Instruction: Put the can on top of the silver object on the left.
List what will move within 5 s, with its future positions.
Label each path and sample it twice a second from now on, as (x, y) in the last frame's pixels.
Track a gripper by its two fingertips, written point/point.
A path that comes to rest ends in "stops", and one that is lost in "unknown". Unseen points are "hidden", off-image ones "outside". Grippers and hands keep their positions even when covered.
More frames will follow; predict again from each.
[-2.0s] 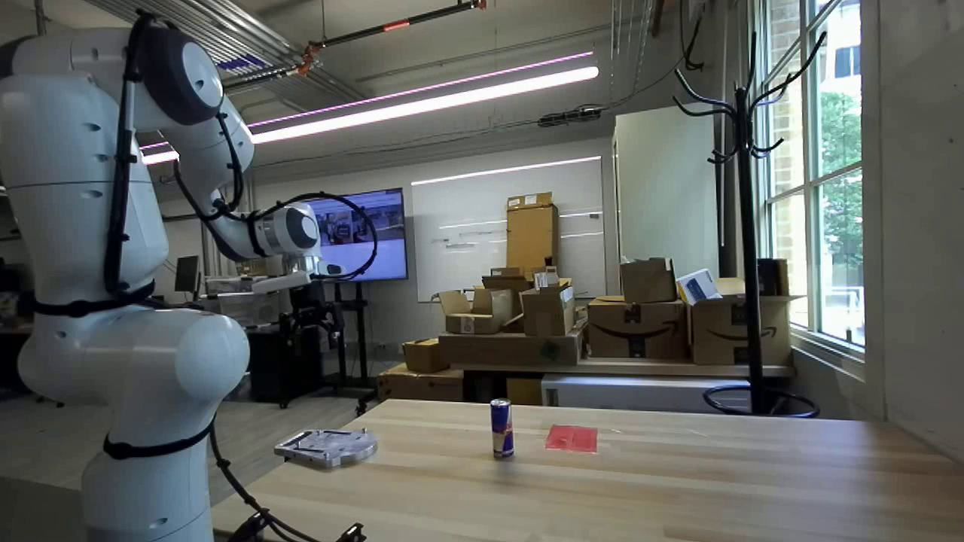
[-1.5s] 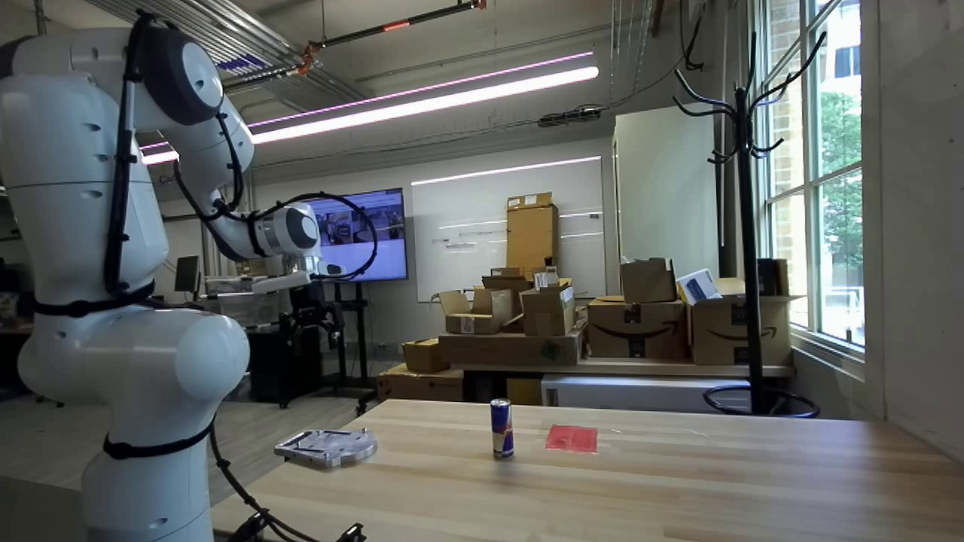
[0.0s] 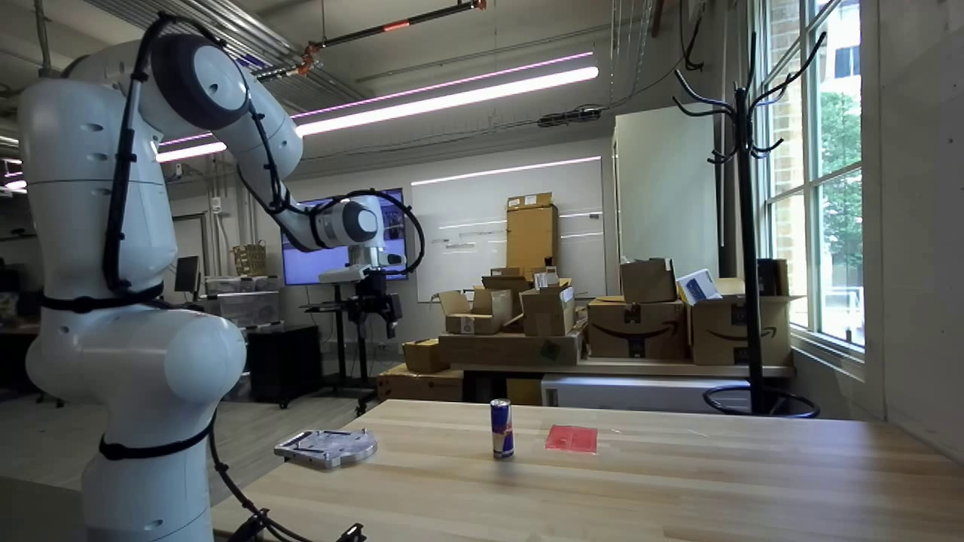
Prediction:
gripper: (392, 338)/(365, 339) (438, 340)/(416, 338) (468, 364)/(448, 361) (487, 395)/(469, 388) (495, 393)/(478, 385) (504, 404)/(487, 396) (505, 411)/(487, 404) (508, 409)/(490, 402) (509, 423)/(491, 415) stops

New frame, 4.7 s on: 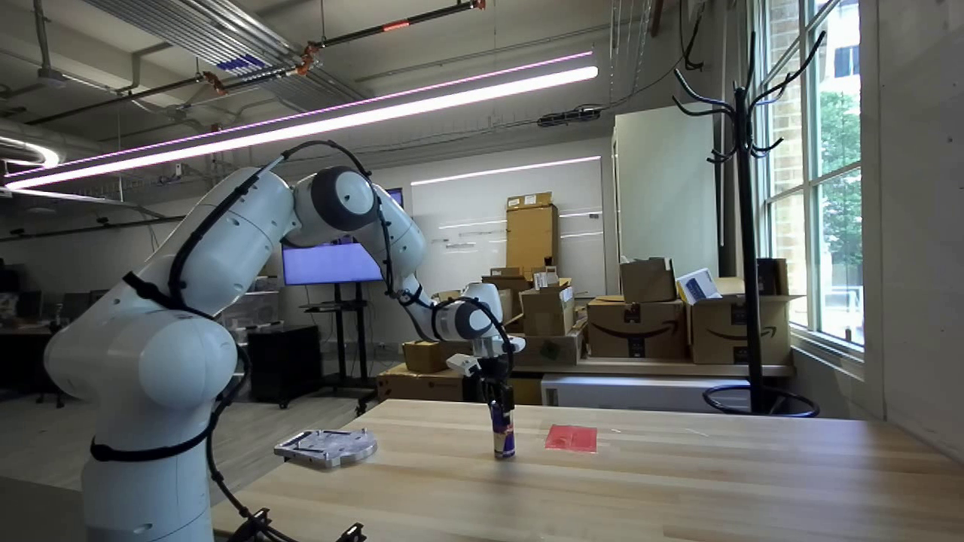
blue energy drink can: (503, 429) (490, 411) (450, 370) (376, 360) (337, 377) (325, 390) (328, 400) (332, 411) (335, 415) stops
gripper: (507, 426)/(496, 420) (496, 410)/(484, 405) (458, 366)/(443, 363) (387, 355)/(369, 355) (338, 371)/(318, 372) (332, 385)/(312, 386) (336, 393)/(316, 395) (342, 402)/(322, 404) (345, 407)/(326, 409) (347, 407)/(328, 409) (344, 371)/(313, 375)

